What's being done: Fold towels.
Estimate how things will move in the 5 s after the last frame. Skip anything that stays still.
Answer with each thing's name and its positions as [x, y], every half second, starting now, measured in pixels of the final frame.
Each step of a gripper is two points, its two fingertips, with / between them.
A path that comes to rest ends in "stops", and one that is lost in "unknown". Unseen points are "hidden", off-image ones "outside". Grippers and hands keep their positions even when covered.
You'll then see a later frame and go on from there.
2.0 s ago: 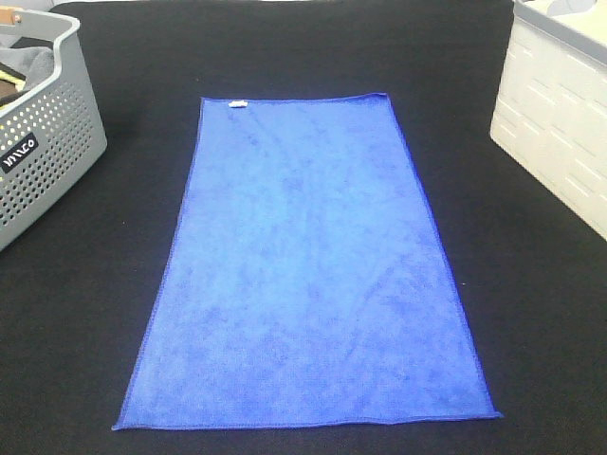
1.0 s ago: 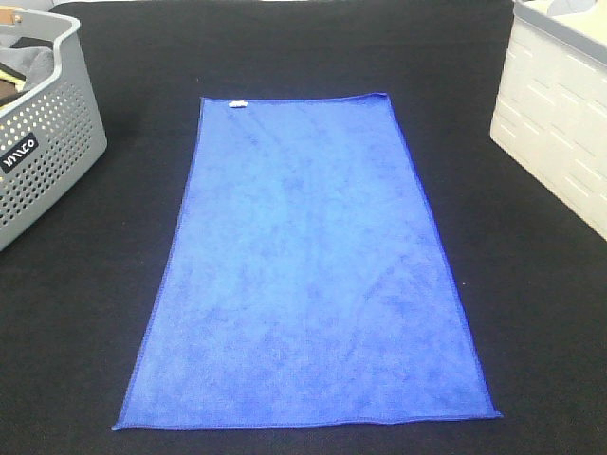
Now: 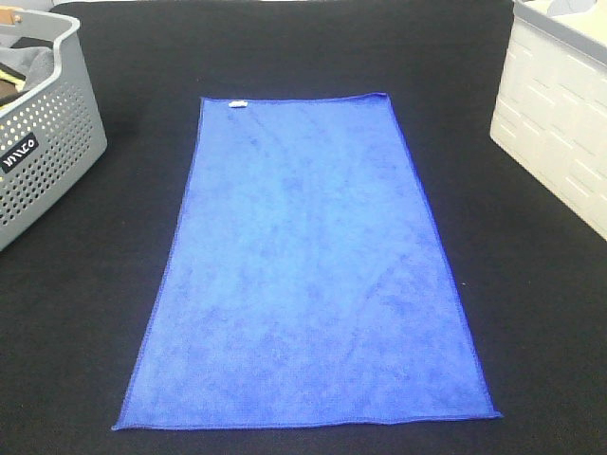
left gripper: outside outside outside outside outside outside [93, 305]/[46, 339] [143, 334]/[96, 365] [188, 346]/[140, 377] [178, 357]/[166, 368] [146, 386]/[141, 395]
right gripper: outside outside outside outside outside outside [523, 306]/[590, 332] [481, 312]/[548, 333] [422, 338]/[480, 358] [432, 349]/[447, 357] [448, 376]/[455, 383]

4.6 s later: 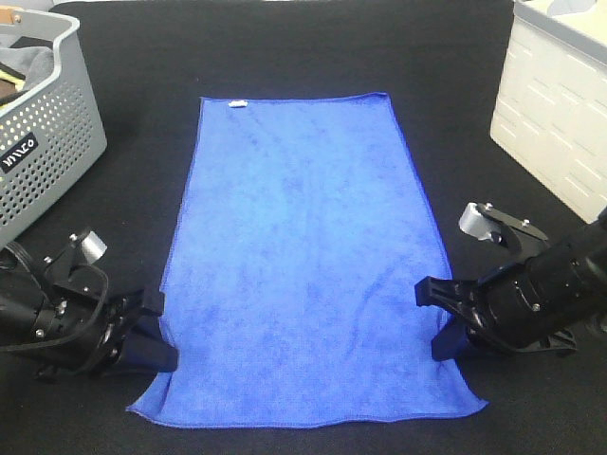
blue towel: [303, 277] [298, 293] [293, 303] [294, 273] [295, 243] [296, 212] [297, 187] [297, 185] [298, 191] stops
left gripper: [176, 359]/[171, 366] [139, 393]/[133, 402] [109, 411]/[104, 422] [134, 325]/[129, 334] [158, 239]/[154, 245] [182, 156]/[178, 161] [202, 101]/[198, 106] [216, 100]/[200, 109] [225, 111]/[179, 128] [205, 156]/[154, 173] [187, 197]/[135, 212]
right gripper: [433, 351]/[440, 356] [452, 383]/[458, 390] [464, 399]/[471, 407] [438, 310]/[444, 316] [413, 222]/[418, 226] [395, 149]/[400, 152] [393, 120]/[398, 123] [385, 125]/[405, 130] [378, 135]/[431, 146] [391, 163]/[446, 177] [402, 190]/[455, 205]

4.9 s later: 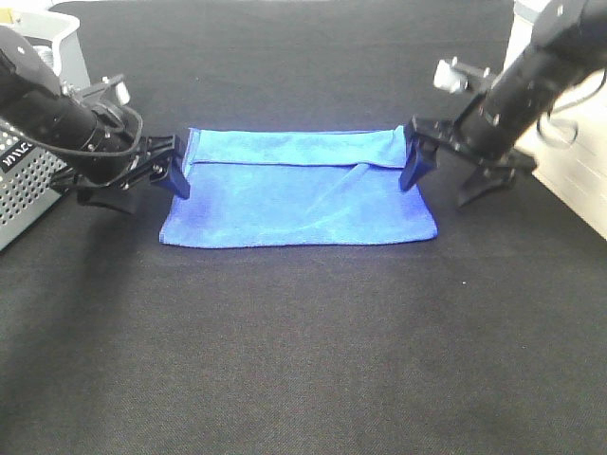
blue towel: [298, 191] [297, 191] [296, 191] [296, 197] [293, 243] [293, 225] [292, 206] stops
left gripper: [187, 195]/[132, 211] [187, 207]/[156, 217] [188, 219]/[180, 223] [183, 226]/[178, 230] [153, 285]/[147, 288] [162, 230]/[156, 233] [175, 184]/[169, 187] [191, 178]/[163, 186] [204, 178]/[156, 192] [206, 190]/[175, 198] [200, 195]/[185, 199]
right gripper: [402, 188]/[459, 204] [400, 203]/[432, 213] [398, 219]/[404, 222] [412, 220]/[417, 222] [438, 278]/[444, 281] [430, 229]/[436, 231] [418, 189]/[424, 191] [403, 185]/[428, 196] [393, 180]/[445, 201] [402, 181]/[457, 198] [409, 182]/[466, 196]

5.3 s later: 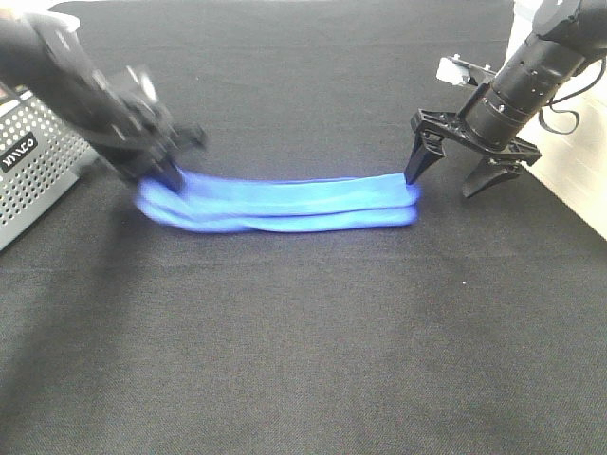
blue towel: [278, 202] [243, 190] [283, 195] [307, 200] [312, 202] stops
left gripper: [182, 186]/[173, 190] [164, 131]/[153, 134] [291, 142]/[278, 146] [370, 127]/[335, 146] [327, 52]/[275, 81] [238, 55]/[192, 75] [226, 66]/[177, 81] [195, 55]/[141, 64] [143, 14]/[83, 19] outside outside
right gripper: [409, 182]/[466, 196] [408, 184]/[466, 198] [408, 189]/[465, 203] [405, 172]/[462, 191] [354, 130]/[410, 159] [279, 124]/[330, 156] [335, 151]/[389, 173] [384, 154]/[444, 168] [412, 119]/[477, 133] outside outside

